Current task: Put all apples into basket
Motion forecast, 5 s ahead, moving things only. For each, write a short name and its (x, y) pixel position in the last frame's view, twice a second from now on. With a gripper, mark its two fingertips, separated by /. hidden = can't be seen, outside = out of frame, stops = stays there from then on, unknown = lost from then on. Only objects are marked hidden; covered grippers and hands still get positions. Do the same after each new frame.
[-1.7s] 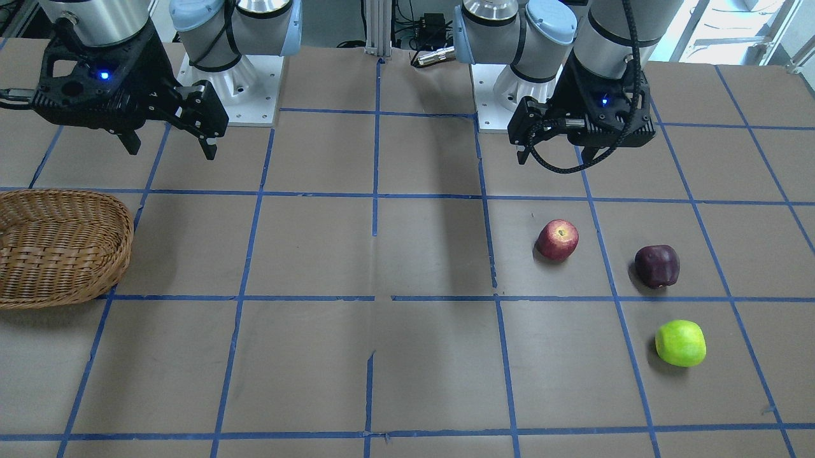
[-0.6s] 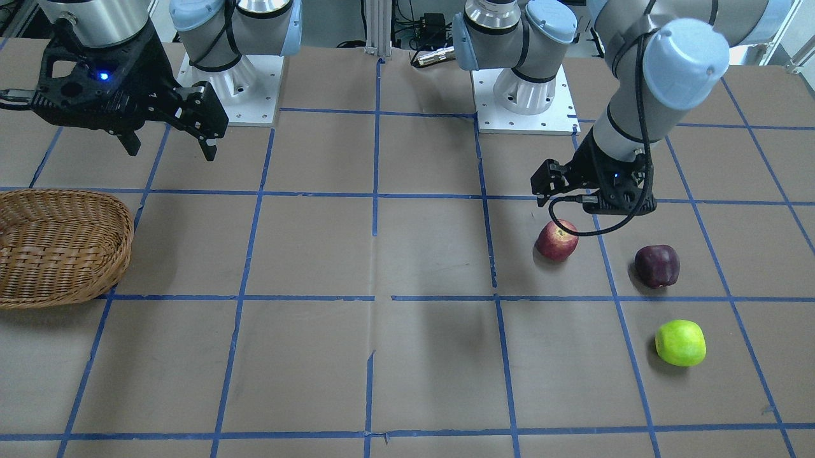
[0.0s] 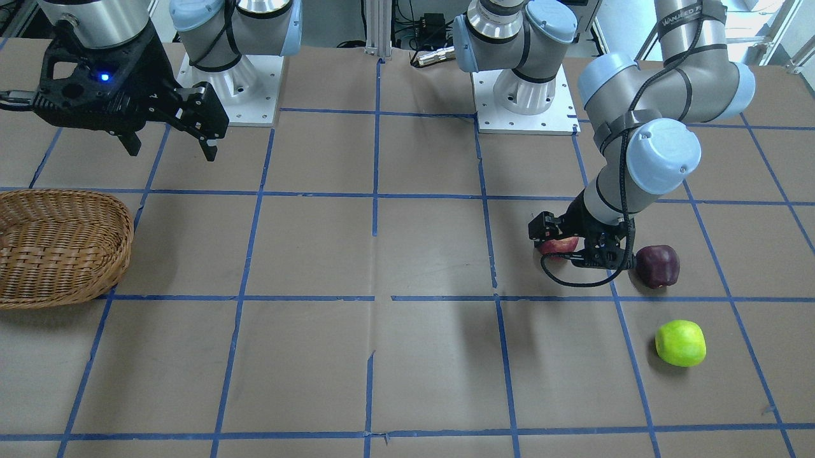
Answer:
red apple: (556, 239) (556, 239) (556, 239) (544, 243) (516, 251) (485, 259) (442, 266) (398, 272) (369, 276) stops
robot's left gripper: (582, 245)/(537, 242) (588, 248)/(543, 247) (583, 246)/(540, 246) (584, 245)/(544, 247) (572, 250)/(539, 251) (483, 269)/(447, 269) (398, 278)/(362, 278) (411, 288)/(365, 290) (563, 284)/(515, 280) (674, 273)/(630, 264) (680, 259)/(638, 250)
robot's right gripper: (210, 156)/(141, 151) (210, 156)/(141, 151) (210, 156)/(141, 151) (211, 157)/(142, 152) (210, 159)/(142, 154) (210, 160)/(142, 155) (210, 160)/(142, 155) (212, 162)/(144, 157) (294, 240)/(232, 241) (377, 275)/(325, 273) (389, 284)/(343, 281)

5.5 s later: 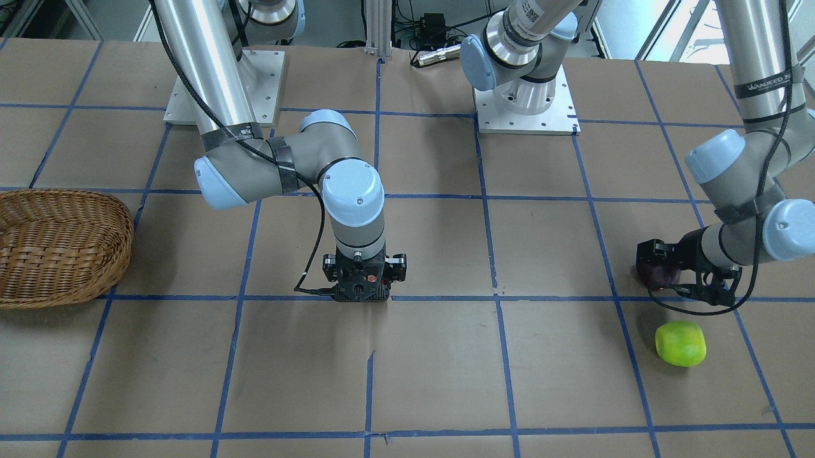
red apple: (369, 276) (251, 265) (134, 254) (16, 243) (2, 247) (3, 252) stops
dark purple apple: (657, 266) (571, 277) (485, 289) (399, 300) (384, 302) (380, 304) (378, 304) (378, 304) (378, 304) (378, 304) (347, 306)
robot's left gripper: (676, 265)/(638, 258) (673, 271)/(635, 262) (550, 275)/(513, 268) (416, 290)/(378, 288) (401, 292)/(356, 292) (521, 297)/(472, 297) (673, 306)/(622, 300) (730, 345)/(674, 337) (716, 343)/(664, 335) (708, 341)/(658, 336) (706, 343)/(656, 338)
robot's right gripper: (388, 283)/(348, 283) (361, 286)/(322, 285) (172, 262)/(126, 264) (21, 243)/outside outside outside (18, 246)/outside (159, 259)/(99, 272) (316, 287)/(260, 288) (404, 303)/(354, 299) (402, 301)/(355, 301)

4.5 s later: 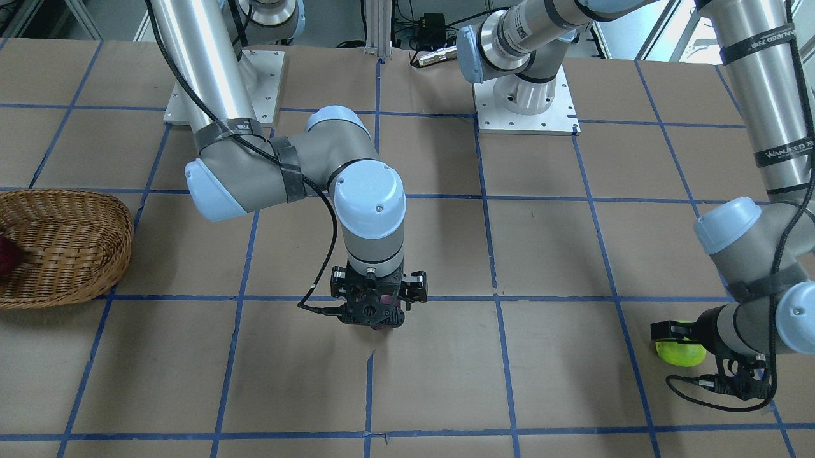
dark purple apple: (378, 304) (344, 306) (310, 308) (275, 310) (104, 283) (40, 262) (22, 246) (27, 246) (32, 246) stops
green apple: (680, 343) (680, 343) (680, 343) (680, 343) (684, 347) (599, 336) (487, 319) (447, 315) (407, 311) (367, 307) (364, 307)
robot's left gripper: (708, 341)/(657, 336) (705, 343)/(656, 338) (705, 343)/(655, 338) (704, 343)/(654, 338) (703, 353)/(660, 345) (680, 343)/(640, 335) (502, 322)/(464, 318) (387, 300)/(351, 305) (390, 292)/(345, 303) (411, 288)/(364, 300) (527, 224)/(474, 226)
robot's right gripper: (405, 303)/(355, 300) (402, 301)/(355, 301) (396, 301)/(357, 304) (318, 303)/(272, 303) (122, 276)/(68, 276) (32, 240)/outside (41, 237)/outside (39, 223)/outside (64, 221)/(6, 226) (194, 238)/(136, 237) (341, 274)/(288, 268)

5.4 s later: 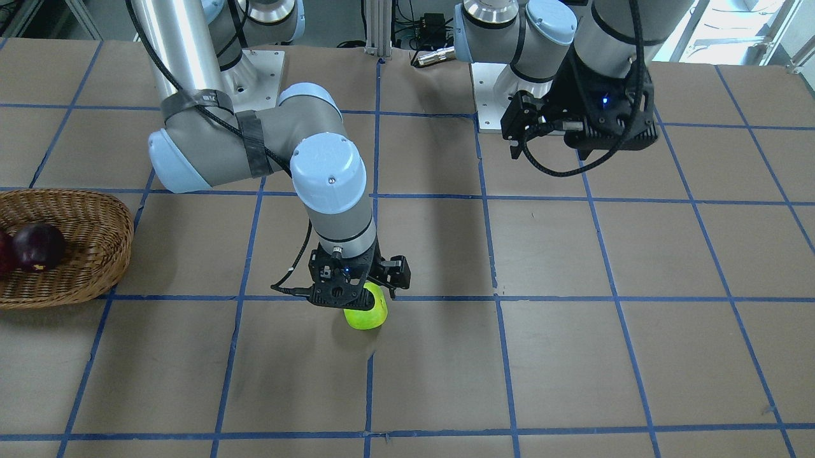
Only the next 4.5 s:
green apple: (364, 307) (327, 307) (289, 307) (232, 300) (83, 254) (75, 252) (72, 253) (77, 261) stops
robot's left gripper: (576, 158)/(514, 157) (595, 148)/(530, 142) (601, 155)/(535, 146) (599, 157)/(533, 148) (598, 157)/(533, 149) (595, 158)/(530, 150) (595, 160)/(531, 151) stops
robot's right gripper: (390, 291)/(340, 286) (386, 307)/(341, 304) (378, 314)/(339, 312) (252, 299)/(210, 298) (106, 251)/(61, 254) (78, 233)/(36, 235) (51, 216)/outside (46, 164)/outside (200, 153)/(131, 154) (236, 147)/(168, 150)

